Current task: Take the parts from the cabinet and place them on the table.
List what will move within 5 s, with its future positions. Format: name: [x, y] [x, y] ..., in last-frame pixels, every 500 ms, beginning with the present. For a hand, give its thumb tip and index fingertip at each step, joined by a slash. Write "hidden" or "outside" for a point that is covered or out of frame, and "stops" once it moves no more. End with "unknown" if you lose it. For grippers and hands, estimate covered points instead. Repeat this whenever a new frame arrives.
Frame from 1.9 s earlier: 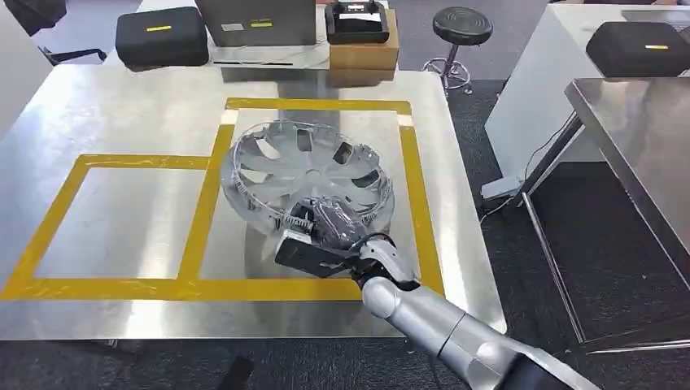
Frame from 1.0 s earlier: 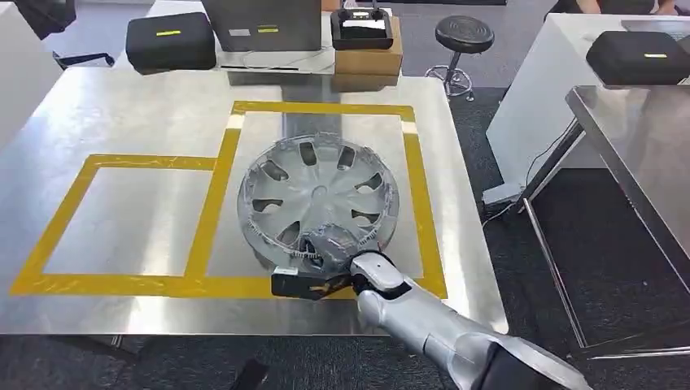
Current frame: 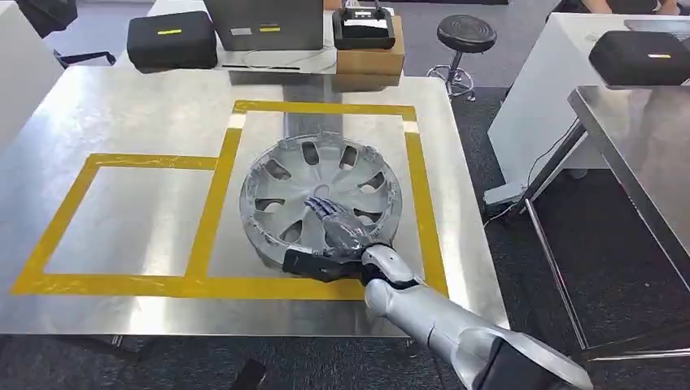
grey plastic hubcap: [320, 200] [319, 200] [316, 198] [313, 193] [309, 188] [329, 173] [338, 151] [343, 130] [357, 110] [374, 91] [391, 73]
right robot hand: [317, 231]/[305, 201] [378, 169]/[414, 95] [438, 147]/[503, 42] [496, 182]/[564, 69] [554, 217]/[625, 97] [588, 240]/[653, 112] [585, 233]/[641, 106] [575, 231]/[635, 111] [568, 240]/[640, 130] [587, 240]/[659, 119] [611, 238]/[681, 100]

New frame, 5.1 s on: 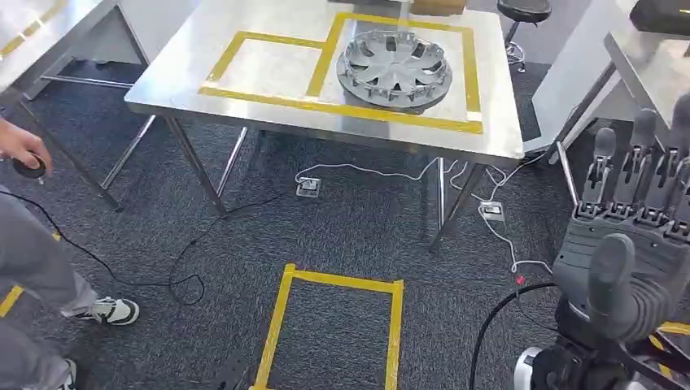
grey plastic hubcap: [395, 69] [397, 55] [400, 41] [393, 24] [368, 14] [302, 13] [227, 15] [140, 23] [47, 54] hidden hidden
right robot hand: [616, 237]/[686, 96] [613, 230]/[684, 91] [611, 223]/[682, 85] [583, 212]/[683, 95] [652, 238]/[688, 112] [678, 270]/[688, 118] [686, 302]/[688, 120] [688, 323]/[688, 121] [688, 324]/[688, 118] [688, 318]/[688, 108] [688, 304]/[688, 94]
human hand on the left: [37, 166]/[50, 175] [57, 143]/[69, 152] [78, 121]/[88, 130] [89, 97]/[98, 109] [75, 95]/[83, 107] outside outside outside outside outside outside

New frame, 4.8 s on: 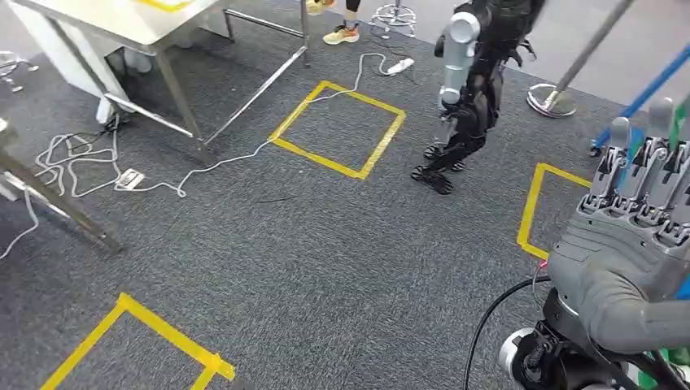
right robot hand: [688, 315]/[688, 99] [688, 289]/[688, 86] [688, 289]/[688, 85] [687, 265]/[665, 94] [688, 269]/[673, 103] [684, 259]/[659, 99] [686, 256]/[654, 97] [686, 260]/[658, 100] [680, 258]/[655, 101] [679, 263]/[663, 103] [663, 262]/[659, 103]

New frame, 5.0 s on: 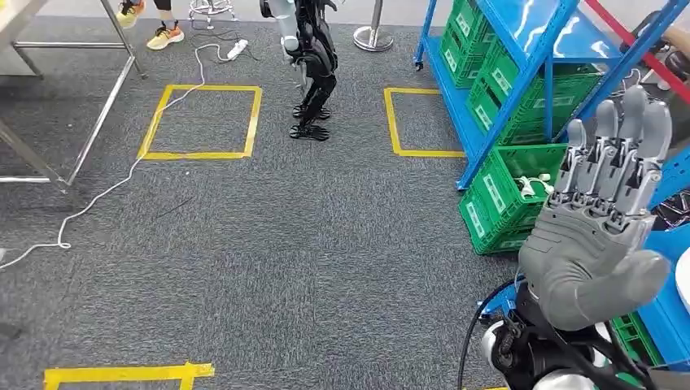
right robot hand: [663, 262]/[659, 103] [688, 274]/[675, 114] [688, 307]/[688, 102] [688, 317]/[688, 104] [688, 322]/[688, 103] [688, 319]/[688, 97] [688, 316]/[688, 91] [688, 308]/[688, 85] [688, 296]/[688, 80] [688, 285]/[688, 74] [557, 258]/[538, 136]

